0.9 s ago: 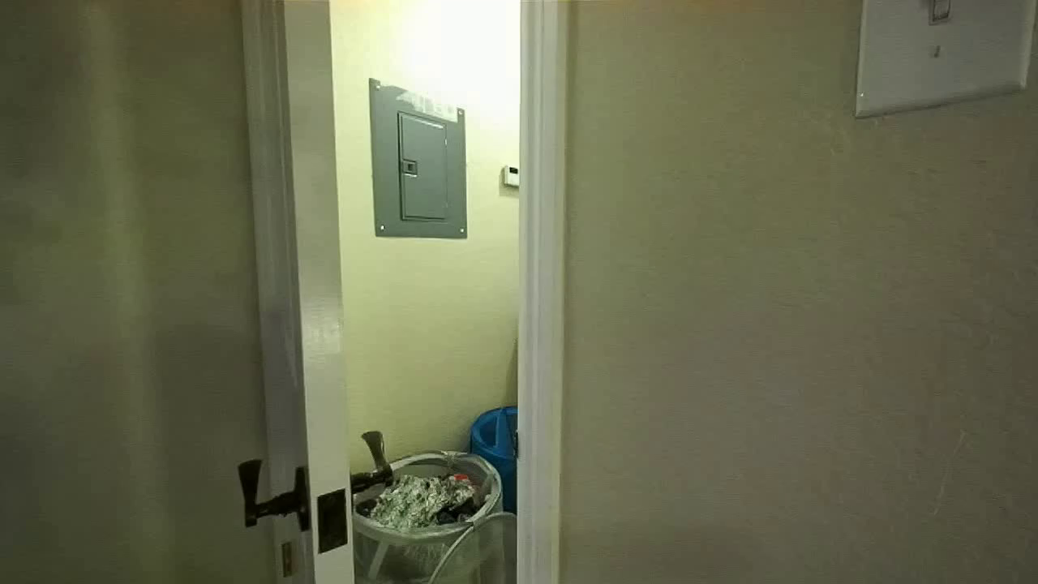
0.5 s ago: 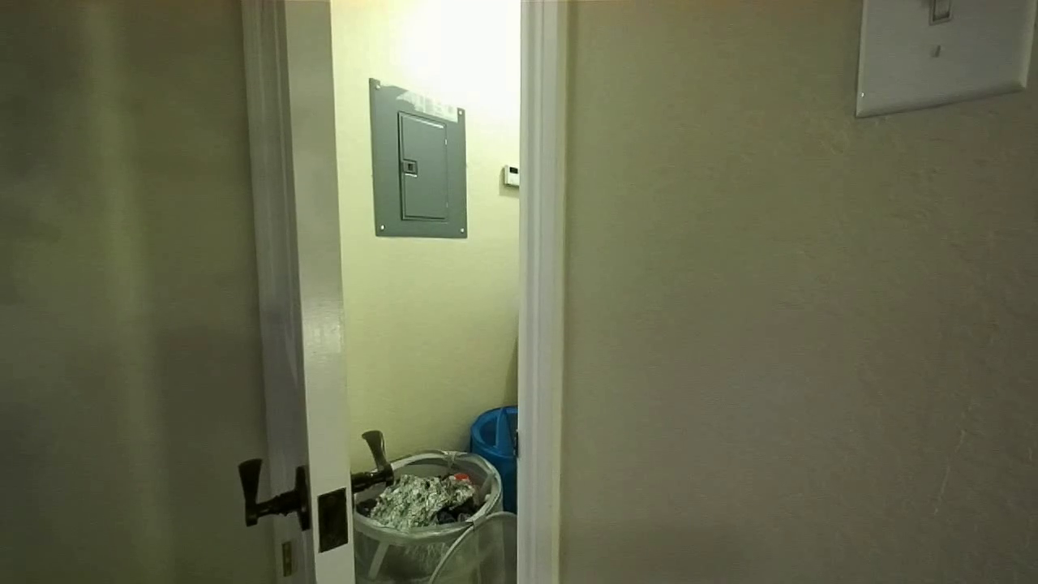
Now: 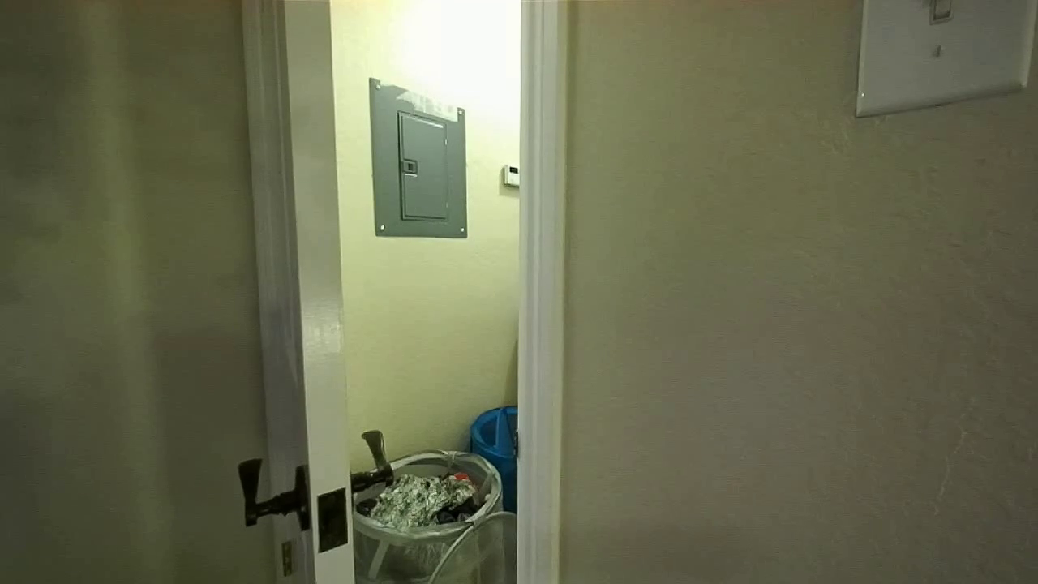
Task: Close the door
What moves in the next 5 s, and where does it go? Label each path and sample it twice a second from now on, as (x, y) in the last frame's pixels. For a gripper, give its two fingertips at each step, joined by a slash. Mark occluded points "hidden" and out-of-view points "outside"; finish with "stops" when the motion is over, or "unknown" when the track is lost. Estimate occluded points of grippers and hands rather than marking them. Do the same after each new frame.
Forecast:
white paneled door: (310, 292) (310, 292) (310, 292) (313, 292) (341, 292) (363, 292) (383, 292) (396, 292) stops
black robot gripper: outside (41, 409)/(23, 388) (196, 388)/(172, 373) (271, 375)/(260, 366) (328, 360)/(319, 354) (377, 350)/(369, 345) (413, 344)/(407, 340) (444, 342)/(439, 339) (456, 338)/(449, 338) (444, 343)/(436, 343) (383, 351)/(362, 348)

